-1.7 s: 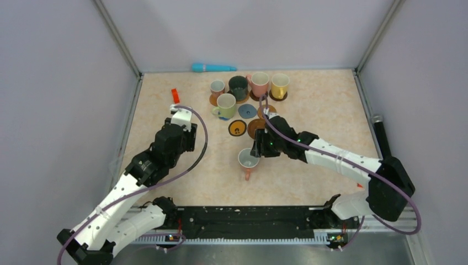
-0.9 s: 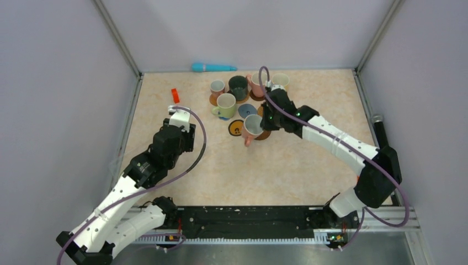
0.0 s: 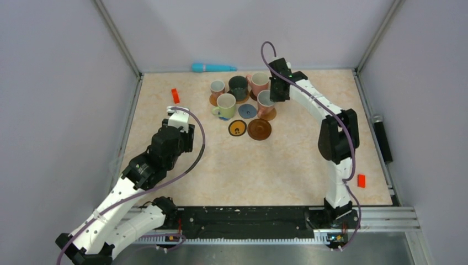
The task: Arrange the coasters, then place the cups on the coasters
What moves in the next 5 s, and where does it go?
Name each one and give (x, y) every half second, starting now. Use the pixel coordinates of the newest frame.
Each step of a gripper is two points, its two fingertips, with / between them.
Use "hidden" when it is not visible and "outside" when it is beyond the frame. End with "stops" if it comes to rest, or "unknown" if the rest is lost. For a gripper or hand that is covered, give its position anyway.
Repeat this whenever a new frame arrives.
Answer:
light green mug with cream interior: (225, 107) (225, 107) (225, 107) (225, 107) (225, 107) (225, 107) (226, 107) (228, 106) (236, 104) (242, 104) (245, 104)
robot's right gripper: (276, 100)/(276, 100) (278, 103)/(279, 103) (277, 101)/(280, 101) (270, 91)/(276, 92) (236, 92)/(245, 92) (231, 99)/(239, 100) (233, 99)/(235, 100) (237, 101)/(237, 101) (249, 94)/(250, 94) (254, 100)/(255, 100) (256, 99)/(256, 99)

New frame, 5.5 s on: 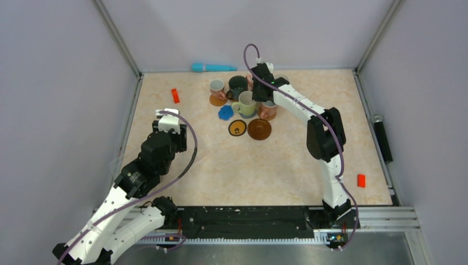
small orange cup: hidden hidden hidden (162, 161) (162, 161) (162, 161) (162, 160) (172, 143) (195, 122) (213, 112) (224, 110)
robot's left gripper: (170, 129)/(184, 131) (171, 129)/(185, 130) (160, 134)/(176, 131) (161, 145)/(172, 139) (162, 152)/(171, 145) (161, 157)/(168, 151) (164, 155)/(165, 155) (175, 138)/(175, 138) (203, 115)/(203, 115) (222, 109)/(222, 109) (230, 110)/(230, 110)
robot's right gripper: (257, 98)/(258, 98) (251, 87)/(257, 87) (246, 95)/(256, 94) (257, 122)/(266, 121) (267, 128)/(277, 126) (267, 127)/(278, 125) (267, 127)/(279, 125) (266, 126)/(286, 123) (272, 123)/(293, 121) stops

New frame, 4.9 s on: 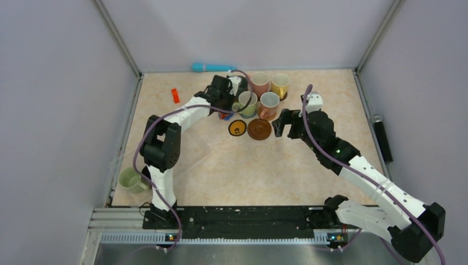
small brown cup with black interior: (152, 176) (152, 176) (152, 176) (152, 176) (152, 176) (152, 176) (152, 176) (152, 176) (152, 176) (154, 174) (161, 145)
robot's left gripper: (230, 109)/(230, 109) (230, 110)/(230, 110) (228, 108)/(231, 110) (219, 102)/(232, 106) (191, 101)/(213, 102) (150, 138)/(171, 128) (134, 163)/(146, 147) (150, 170)/(157, 161) (155, 170)/(157, 166) (157, 165)/(157, 165) (165, 140)/(165, 140)

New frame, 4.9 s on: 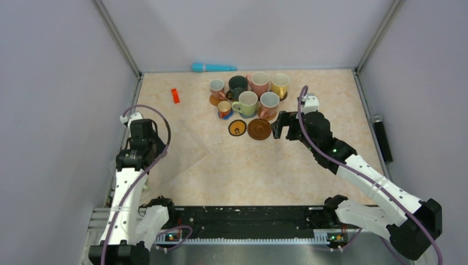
small brown cup with black interior: (157, 151) hidden hidden (235, 121) stops
robot's left gripper: (161, 146)/(161, 146) (201, 132)/(201, 132) (233, 122)/(233, 122) (242, 120)/(242, 120) (241, 123)/(241, 123) (241, 123)/(241, 123) (236, 120)/(247, 125) (221, 107)/(240, 112) (172, 125)/(193, 120) (136, 155)/(153, 139) (132, 175)/(140, 160)
robot's right gripper: (272, 124)/(294, 122) (272, 124)/(294, 122) (274, 123)/(296, 122) (279, 121)/(301, 120) (283, 119)/(305, 119) (283, 119)/(305, 119) (283, 119)/(305, 119) (281, 120)/(303, 119) stops

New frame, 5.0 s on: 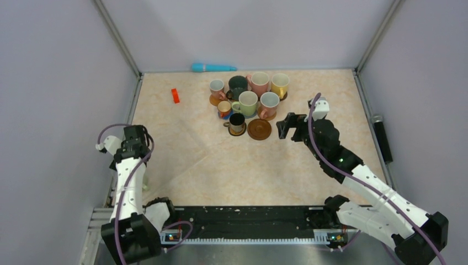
wide pale green mug: (132, 180) (132, 180) (133, 179) (135, 174) (151, 162) (172, 151) hidden hidden (245, 155) (252, 147) (258, 133)
robot's left gripper: (132, 175)/(140, 159) (135, 176)/(139, 166) (134, 173)/(134, 173) (132, 167)/(132, 167) (153, 148)/(153, 148) (192, 145)/(192, 145) (230, 162)/(230, 162) (244, 165)/(244, 165) (251, 165)/(251, 165) (249, 149)/(257, 163) (214, 134)/(233, 147)
robot's right gripper: (279, 122)/(300, 121) (278, 122)/(300, 121) (278, 122)/(300, 121) (277, 122)/(299, 121) (274, 125)/(295, 123) (276, 129)/(297, 129) (268, 140)/(279, 140) (251, 148)/(258, 148) (251, 151)/(257, 151) (258, 146)/(259, 146) (269, 128)/(270, 128)

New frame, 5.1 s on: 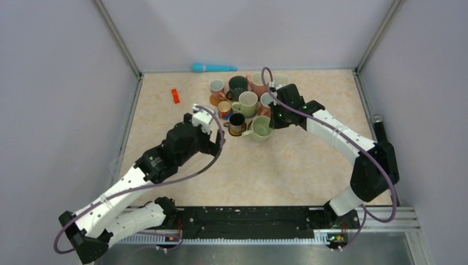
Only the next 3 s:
robot's left gripper: (203, 129)/(224, 139) (177, 135)/(200, 140) (174, 136)/(197, 141) (173, 136)/(196, 141) (173, 136)/(196, 141) (173, 136)/(196, 141) (179, 136)/(201, 142)
robot's right gripper: (271, 125)/(272, 125) (272, 120)/(272, 120) (270, 122)/(271, 121) (270, 121)/(271, 121) (269, 120)/(270, 120) (264, 119)/(273, 116) (273, 117)/(296, 112)

